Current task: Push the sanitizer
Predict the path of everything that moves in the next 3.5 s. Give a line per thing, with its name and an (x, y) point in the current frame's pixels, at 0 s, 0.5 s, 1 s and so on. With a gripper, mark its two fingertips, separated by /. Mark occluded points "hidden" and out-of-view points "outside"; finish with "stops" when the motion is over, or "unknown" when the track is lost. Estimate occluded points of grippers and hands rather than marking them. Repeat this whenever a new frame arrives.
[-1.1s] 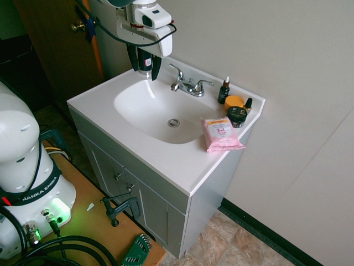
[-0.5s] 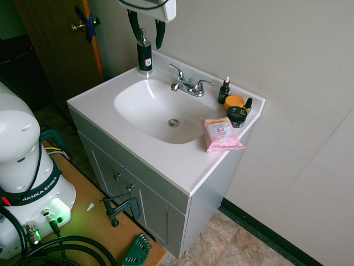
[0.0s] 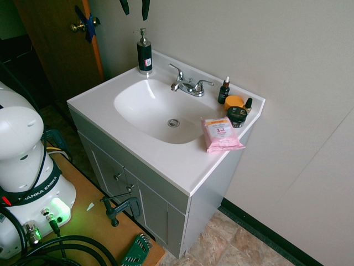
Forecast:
gripper: (147, 19)/(130, 13) (137, 13)/(126, 8) (140, 22)/(136, 20) (142, 25)/(142, 25) (144, 25)/(144, 25) (146, 26)/(146, 26) (143, 29)/(143, 29) (154, 18)/(154, 18)

